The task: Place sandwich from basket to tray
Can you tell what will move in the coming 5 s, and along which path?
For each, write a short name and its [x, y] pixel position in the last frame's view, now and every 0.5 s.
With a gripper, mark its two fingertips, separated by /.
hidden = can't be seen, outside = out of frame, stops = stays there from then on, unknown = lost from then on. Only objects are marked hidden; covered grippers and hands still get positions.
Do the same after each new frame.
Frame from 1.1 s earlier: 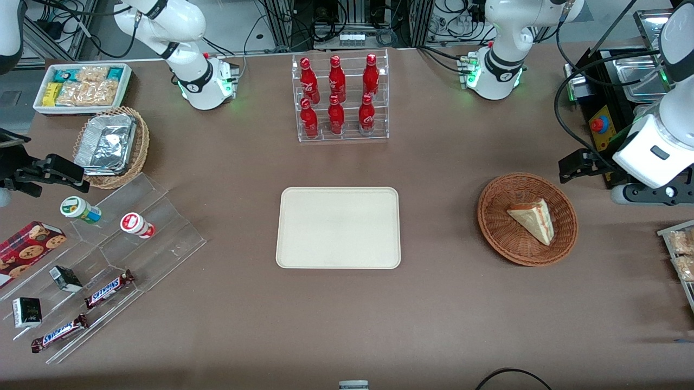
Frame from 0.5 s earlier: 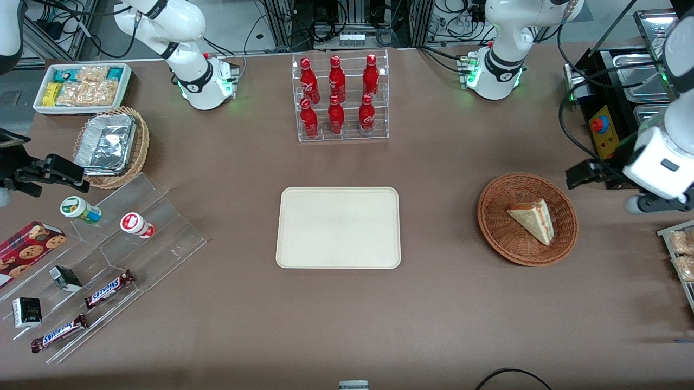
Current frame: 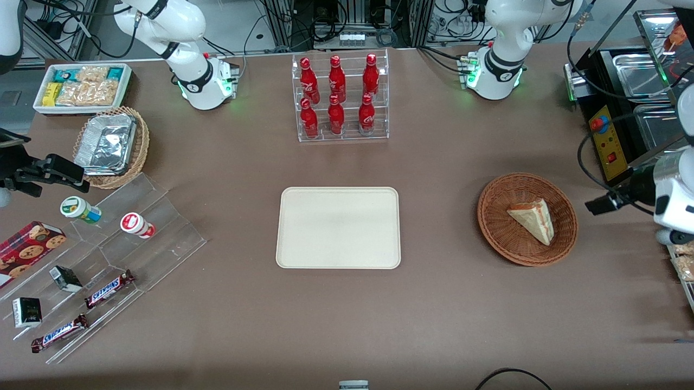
triangular sandwich: [532, 220] [532, 220] [532, 220] [532, 220] [532, 220] [537, 218] [551, 216] [519, 215] [475, 215] [410, 234] [382, 237]
gripper: [589, 206]/[625, 188] [574, 232]/[597, 209] [547, 234]/[563, 211] [533, 230]/[547, 207] [528, 225]/[543, 204] [535, 214]/[541, 207] [549, 208]/[553, 204] [544, 204]/[550, 200] [476, 199]/[482, 196] [406, 216]/[411, 215] [377, 223]/[382, 223]

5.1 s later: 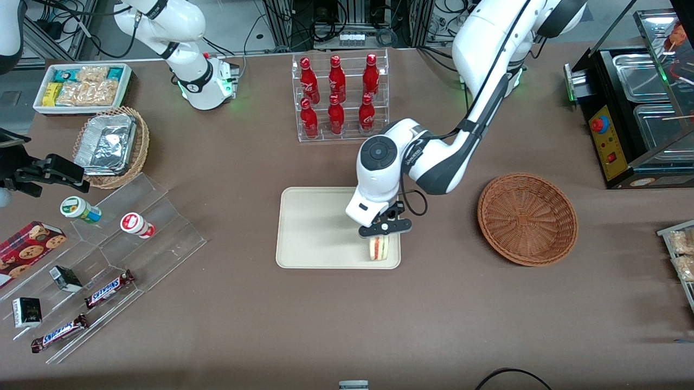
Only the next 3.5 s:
gripper: [377, 223]/[381, 223] [373, 224]/[377, 223] [366, 226]/[375, 224] [358, 229]/[387, 223] [392, 211]/[426, 198] [481, 183]/[522, 168] [549, 159]/[592, 149] [570, 153]/[614, 148]

